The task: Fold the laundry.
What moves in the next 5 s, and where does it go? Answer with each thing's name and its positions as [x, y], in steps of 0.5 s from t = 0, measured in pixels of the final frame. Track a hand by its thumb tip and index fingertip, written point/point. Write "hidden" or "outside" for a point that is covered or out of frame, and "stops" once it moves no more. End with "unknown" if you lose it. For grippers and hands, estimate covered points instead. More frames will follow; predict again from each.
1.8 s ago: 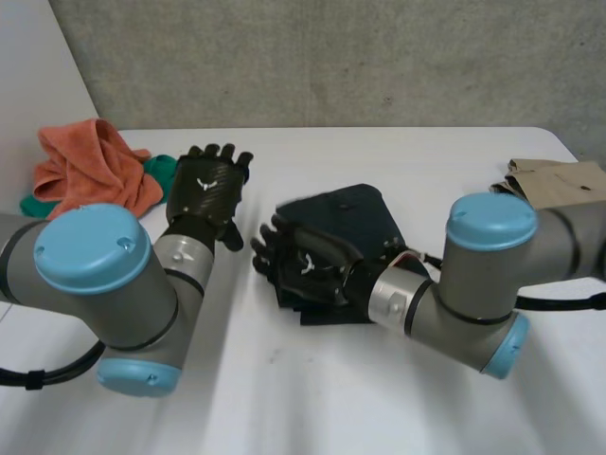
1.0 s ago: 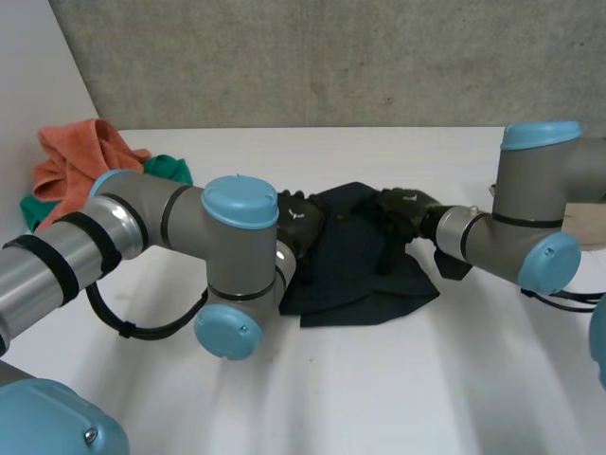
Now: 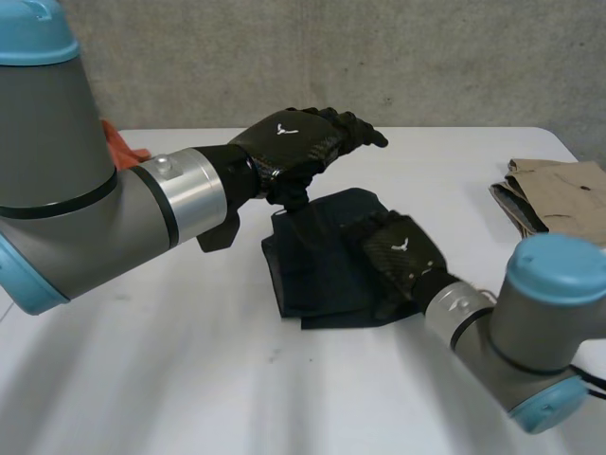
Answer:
dark folded garment: [346, 263] [349, 245] [352, 227] [460, 206] [568, 184] stops
orange towel: [90, 197] [90, 197] [90, 197] [90, 197] [90, 197] [90, 197] [90, 197] [100, 189] [179, 213] [289, 254] [289, 254]
left robot hand: [319, 248]/[385, 143] [320, 257]/[385, 151] [320, 266]/[384, 159] [321, 262]/[388, 156] [321, 258]/[392, 153] [329, 251]/[404, 139] [278, 170]/[322, 48] [197, 156]/[218, 89] [218, 194]/[240, 135] [257, 245]/[286, 155] [198, 228]/[215, 176]
right robot hand: [381, 314]/[344, 235] [381, 280]/[353, 221] [381, 246]/[363, 207] outside outside outside [594, 132]/[578, 39] [491, 243]/[455, 160] [440, 298]/[396, 221] [444, 293]/[405, 215] [406, 320]/[377, 257]

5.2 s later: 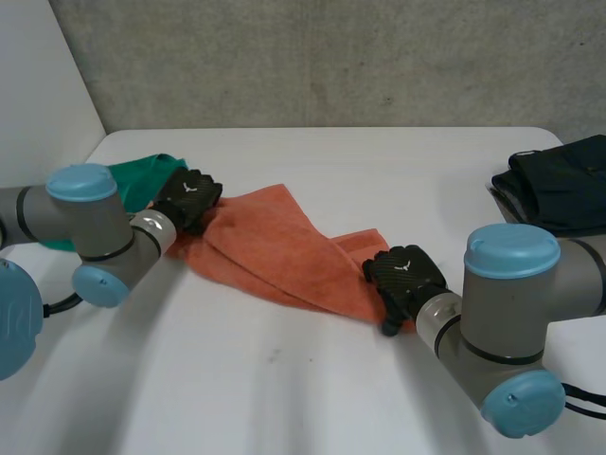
orange towel: [289, 254] [289, 166] [289, 267] [294, 262] [302, 255] [305, 249] [339, 192] [348, 210] [356, 225] [336, 160] [321, 162]
left robot hand: [203, 230]/[219, 199] [174, 74]/[177, 40] [207, 342]/[244, 245] [242, 229]/[268, 161] [263, 257]/[273, 237] [278, 260]/[286, 248] [228, 65]/[230, 22] [302, 255]/[328, 193] [312, 248]/[323, 222] [256, 157]/[261, 133] [214, 164]/[224, 123]
right robot hand: [388, 331]/[367, 276] [402, 129]/[384, 97] [398, 186]/[381, 158] [387, 174]/[364, 141] [383, 142]/[367, 114] [383, 130]/[366, 101] [407, 59]/[394, 31] [378, 83]/[364, 55] [382, 80]/[369, 55] [403, 90]/[389, 59] [412, 184]/[394, 151]

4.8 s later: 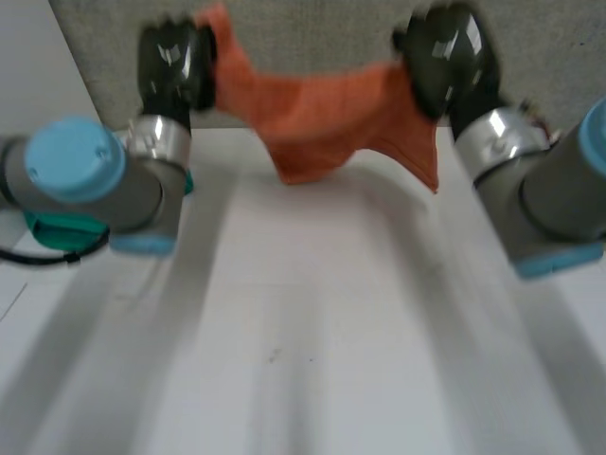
orange towel: [320, 109] [322, 242] [321, 242] [320, 243] [315, 243] [289, 216] [246, 161] [248, 137] [292, 216] [327, 280] [322, 238]
left robot hand: [212, 90]/[215, 62] [218, 276]/[238, 214] [213, 277]/[232, 224] [209, 277]/[226, 234] [192, 243]/[206, 212] [162, 130]/[166, 108] [138, 13]/[149, 0] outside outside [167, 224]/[173, 202] [169, 229]/[174, 208]
right robot hand: [418, 99]/[402, 63] [403, 313]/[381, 282] [404, 315]/[381, 284] [404, 317]/[381, 285] [409, 309]/[383, 262] [417, 279]/[400, 195] [365, 288]/[358, 206] [463, 175]/[468, 160] [461, 232]/[459, 208] [460, 278]/[453, 248] [459, 282]/[458, 256]

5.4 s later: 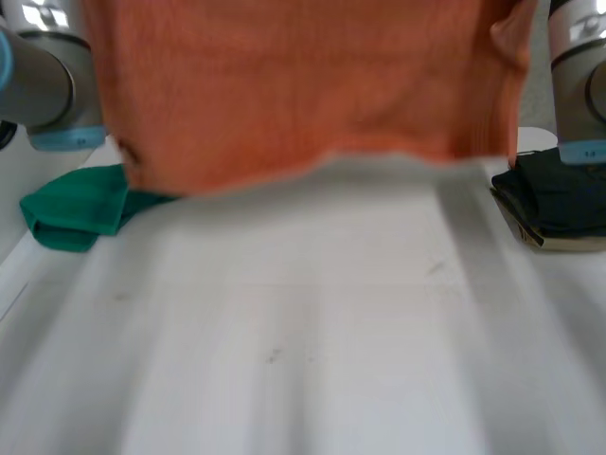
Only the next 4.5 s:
orange towel: [303, 71] [317, 172] [324, 193] [328, 194] [332, 195] [337, 227] [343, 267] [346, 251] stops
left robot hand: outside [168, 205]/[174, 182] [162, 206]/[169, 183] [155, 206]/[162, 184] [148, 207]/[155, 186] [144, 224]/[155, 200] [141, 246]/[156, 218] [180, 218]/[189, 177] [186, 239]/[198, 165] [190, 244]/[203, 169]
right robot hand: outside [461, 222]/[448, 192] [470, 227]/[460, 201] [480, 234]/[475, 212] [491, 241]/[489, 223] [510, 249]/[497, 226] [530, 258]/[504, 227] [509, 248]/[492, 205] [526, 287]/[510, 235] [531, 286]/[524, 262]

